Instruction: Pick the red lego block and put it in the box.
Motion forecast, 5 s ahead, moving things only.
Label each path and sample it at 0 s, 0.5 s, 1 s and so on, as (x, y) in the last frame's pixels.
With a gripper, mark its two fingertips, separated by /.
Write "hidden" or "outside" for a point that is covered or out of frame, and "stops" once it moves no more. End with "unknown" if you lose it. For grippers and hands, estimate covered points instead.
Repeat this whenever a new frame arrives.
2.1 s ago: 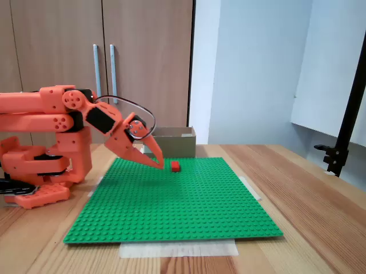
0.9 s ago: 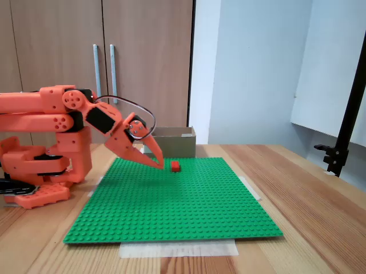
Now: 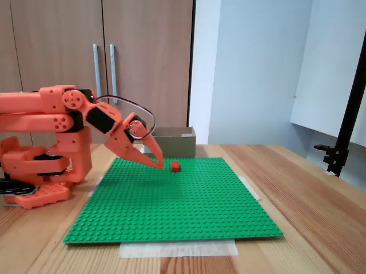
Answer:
gripper: (153, 186)/(153, 185) (153, 186)/(153, 185) (153, 186)/(153, 185) (153, 186)/(153, 185) (153, 184)/(153, 184) (159, 163)/(159, 163) (169, 144)/(169, 144) (177, 137)/(177, 137) (176, 142)/(176, 142) (170, 151)/(181, 151) (166, 161)/(183, 161)

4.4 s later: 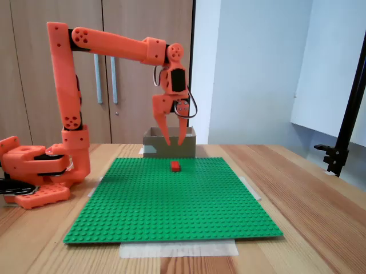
red lego block: (175, 166) (175, 166) (175, 166) (175, 166) (175, 166) (175, 166) (175, 166) (175, 166) (177, 160) (179, 143) (181, 126)
gripper: (172, 149)/(180, 149) (166, 160)/(182, 160) (168, 165)/(185, 164) (170, 168)/(187, 167) (170, 171)/(187, 169) (171, 172)/(185, 170) (172, 172)/(178, 171) (172, 171)/(177, 171) (174, 167)/(179, 166) (181, 148)/(187, 146) (185, 126)/(190, 124)

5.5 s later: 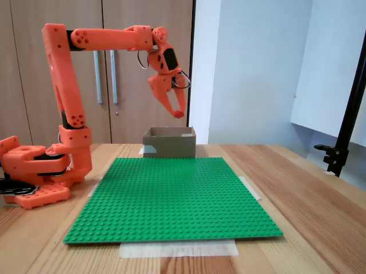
red lego block: (178, 114) (174, 116) (172, 120) (171, 122) (170, 123) (170, 124) hidden hidden hidden hidden hidden
gripper: (177, 118)/(181, 116) (172, 119)/(176, 117) (171, 124)/(175, 122) (169, 127)/(173, 125) (168, 127)/(172, 126) (168, 128)/(173, 126) (167, 129)/(175, 126) (165, 126)/(172, 124) (167, 121)/(167, 121) (171, 124)/(171, 124) (174, 136)/(174, 136)

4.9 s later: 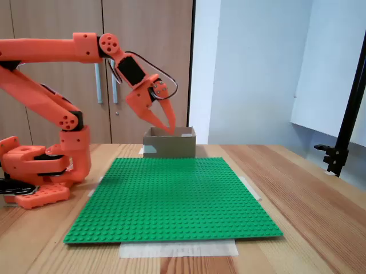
gripper: (174, 134)/(174, 134) (167, 154)/(167, 154) (159, 169)/(159, 169) (158, 176)/(158, 176) (155, 181)/(155, 181) (153, 185)/(153, 185) (151, 188)/(151, 187) stops

